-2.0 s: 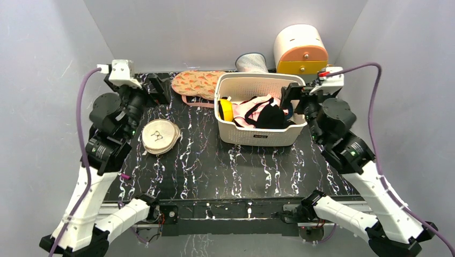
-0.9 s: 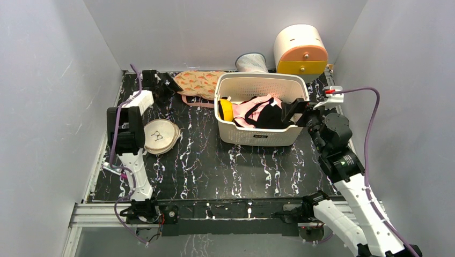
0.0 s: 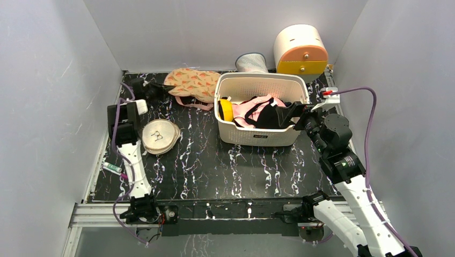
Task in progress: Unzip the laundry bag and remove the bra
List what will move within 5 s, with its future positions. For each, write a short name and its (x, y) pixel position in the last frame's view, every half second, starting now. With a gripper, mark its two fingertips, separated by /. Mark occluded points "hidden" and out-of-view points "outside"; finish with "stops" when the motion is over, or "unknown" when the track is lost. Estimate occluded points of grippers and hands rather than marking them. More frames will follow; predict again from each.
peach patterned laundry bag: (194, 84) (178, 70) (172, 107) (176, 127) (180, 144) (181, 154) (178, 154) (178, 153) (180, 153) stops
round cream mesh pouch: (161, 136) (161, 136) (161, 136) (161, 136) (161, 136) (161, 136) (160, 135) (159, 135) (157, 134) (150, 129) (147, 126)
robot's left gripper: (174, 86)/(174, 86) (152, 71)/(152, 71) (150, 108)/(150, 108) (159, 136)/(159, 136) (157, 156)/(165, 141) (141, 149)/(154, 133) (153, 143)/(165, 129) (158, 131)/(168, 117) (151, 126)/(160, 112) (170, 129)/(187, 124) (199, 152)/(203, 151)
robot's right gripper: (278, 107)/(298, 106) (272, 114)/(292, 113) (257, 123)/(273, 119) (214, 161)/(227, 151) (200, 175)/(215, 166) (209, 162)/(221, 158) (203, 153)/(217, 147) (197, 179)/(212, 167) (205, 170)/(221, 158) (220, 163)/(237, 152) (223, 161)/(241, 150)

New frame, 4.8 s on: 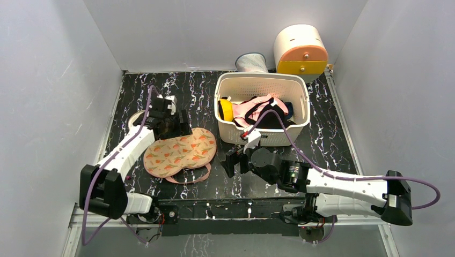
peach patterned laundry bag: (180, 153) (182, 149) (181, 141) (186, 143) (192, 143) (197, 142) (196, 141) (197, 143) (200, 145) stops
robot's left gripper: (175, 136)/(190, 133) (202, 150)/(206, 149) (192, 124)/(199, 118) (168, 134)/(185, 125) (185, 161)/(201, 151) (208, 148)/(223, 141) (184, 154)/(202, 148) (186, 164)/(196, 160) (202, 168)/(202, 168) (213, 165)/(213, 165) (203, 163)/(212, 160)
robot's right gripper: (221, 162)/(239, 151) (224, 162)/(242, 151) (231, 160)/(249, 151) (227, 162)/(245, 152) (223, 163)/(240, 153) (230, 160)/(248, 151) (227, 164)/(245, 154) (227, 167)/(244, 158) (222, 172)/(239, 164) (235, 156)/(253, 154) (245, 144)/(262, 144)

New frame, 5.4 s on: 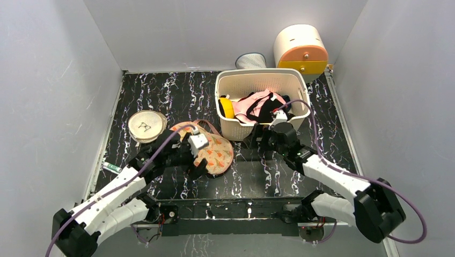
robot's left gripper: (199, 153)/(208, 170) (210, 167)/(209, 179) (211, 165)/(210, 172) (214, 167)/(214, 167) (218, 166)/(218, 166) stops
robot's right gripper: (245, 139)/(261, 139) (245, 148)/(260, 146) (245, 149)/(259, 147) (250, 150)/(266, 150) (244, 156)/(258, 153) (228, 173)/(239, 166) (224, 168)/(227, 166) (226, 172)/(228, 170) (224, 173)/(226, 171) (218, 169)/(220, 167) (219, 166)/(222, 165)

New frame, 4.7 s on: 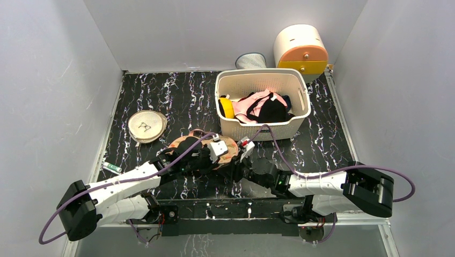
peach patterned laundry bag: (203, 152) (201, 153) (199, 155) (199, 156) (201, 156) (202, 158) (201, 159) (198, 161) (197, 162) (201, 160) (203, 160)
robot's left gripper: (219, 164)/(219, 165) (219, 164)/(219, 164) (219, 165)/(219, 165) (218, 164)/(218, 164) (219, 164)/(219, 164) (222, 162)/(222, 162) (222, 169)/(222, 169) (225, 164)/(228, 174) (224, 167)/(227, 173) (224, 171)/(224, 171) (223, 173)/(223, 174)
robot's right gripper: (218, 169)/(220, 167) (219, 166)/(222, 165) (221, 165)/(224, 164) (219, 165)/(224, 163) (223, 162)/(224, 162) (229, 158)/(229, 158) (238, 160)/(238, 160) (234, 167)/(234, 167) (230, 171)/(230, 171) (232, 169)/(232, 169) (240, 161)/(240, 161)

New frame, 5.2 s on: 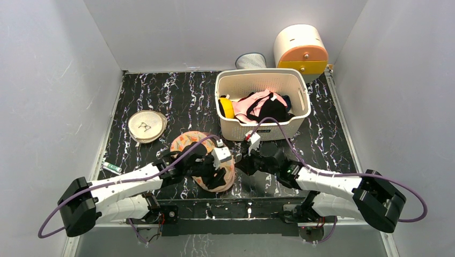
peach patterned laundry bag: (203, 160) (201, 162) (201, 162) (207, 162) (206, 160) (204, 160) (203, 158) (202, 161) (201, 166) stops
robot's left gripper: (222, 173)/(226, 182) (223, 165)/(230, 173) (221, 170)/(221, 170) (213, 169)/(213, 169) (216, 161)/(224, 173) (217, 158)/(225, 166) (214, 162)/(214, 162) (206, 165)/(206, 165) (197, 169)/(197, 169) (210, 159)/(215, 174) (215, 161)/(220, 171)
robot's right gripper: (235, 165)/(235, 165) (230, 169)/(230, 169) (230, 169)/(230, 169) (232, 160)/(232, 160) (223, 159)/(223, 159) (221, 158)/(221, 158) (220, 160)/(220, 160) (222, 159)/(222, 159) (227, 162)/(227, 162) (223, 167)/(223, 167) (223, 167)/(223, 167)

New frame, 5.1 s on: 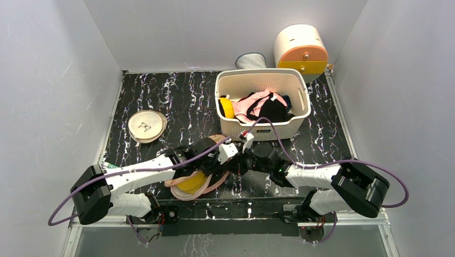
peach patterned laundry bag: (199, 168) (196, 167) (201, 166) (199, 167) (197, 167) (197, 167) (196, 166) (198, 161) (204, 157) (201, 158) (200, 156)
robot's left gripper: (214, 162)/(216, 166) (205, 163)/(205, 163) (207, 164)/(208, 169) (222, 163)/(226, 175) (225, 166)/(228, 172) (221, 166)/(223, 171) (225, 163)/(231, 178) (222, 165)/(223, 168) (211, 161)/(215, 170) (228, 161)/(233, 173) (224, 163)/(225, 164)
robot's right gripper: (223, 167)/(223, 167) (229, 161)/(229, 161) (239, 160)/(239, 160) (236, 167)/(236, 167) (235, 167)/(235, 167) (235, 167)/(235, 167) (235, 167)/(235, 167) (236, 166)/(236, 166) (240, 161)/(240, 161) (236, 165)/(236, 165) (235, 164)/(235, 164)

